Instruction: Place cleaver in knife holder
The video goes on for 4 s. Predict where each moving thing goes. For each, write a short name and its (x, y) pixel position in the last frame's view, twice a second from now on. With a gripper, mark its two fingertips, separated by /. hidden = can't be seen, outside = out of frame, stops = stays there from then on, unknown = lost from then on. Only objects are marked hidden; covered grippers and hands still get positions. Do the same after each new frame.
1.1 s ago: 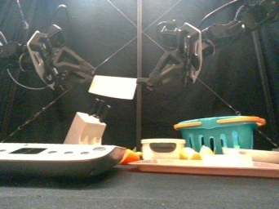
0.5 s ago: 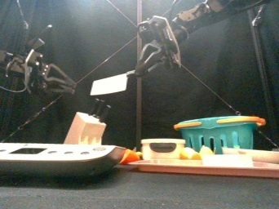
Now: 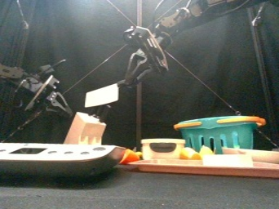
white cleaver with black handle: (108, 93) (109, 97) (110, 99) (111, 100) (110, 102) (110, 102) (109, 102) (106, 103) (102, 106)
beige knife block: (86, 129) (87, 129) (88, 129) (90, 129) (90, 129) (91, 129) stops
robot's left gripper: (66, 107)/(71, 103) (75, 121)/(79, 118) (78, 123)/(81, 120) (78, 123)/(81, 120) (78, 123)/(82, 120) (79, 122)/(83, 119) stops
robot's right gripper: (128, 77)/(132, 81) (129, 79)/(132, 83) (129, 78)/(133, 82) (129, 80)/(133, 84) (128, 83)/(132, 86) (127, 80)/(131, 84) (124, 78)/(128, 81) (114, 78)/(118, 81) (104, 78)/(108, 82)

